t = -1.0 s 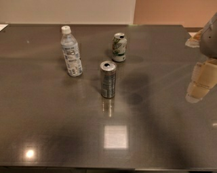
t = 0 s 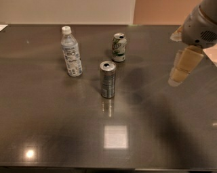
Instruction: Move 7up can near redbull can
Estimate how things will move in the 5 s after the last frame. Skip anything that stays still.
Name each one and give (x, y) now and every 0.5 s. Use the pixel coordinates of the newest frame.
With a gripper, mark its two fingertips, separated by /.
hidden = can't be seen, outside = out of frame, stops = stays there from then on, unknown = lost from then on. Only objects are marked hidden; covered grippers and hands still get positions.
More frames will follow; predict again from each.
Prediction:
robot gripper: (173, 84)/(171, 38) (148, 71)/(150, 33) (131, 61)/(135, 30) (121, 54)/(126, 30) (118, 51)/(123, 32) (116, 51)/(121, 34) (115, 51)/(120, 35) (115, 50)/(119, 36) (115, 49)/(119, 38) (117, 48)/(120, 39) (120, 48)/(123, 38)

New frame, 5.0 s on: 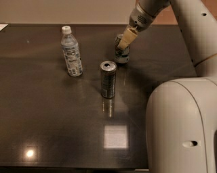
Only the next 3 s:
green and white 7up can: (123, 49) (126, 53) (129, 57) (129, 65) (130, 72) (130, 75) (130, 78)
robot gripper: (120, 48)/(123, 38) (125, 53)/(126, 42) (130, 57)/(129, 45) (131, 65)/(129, 51) (133, 72)/(129, 57) (132, 76)/(128, 60) (132, 79)/(127, 64)

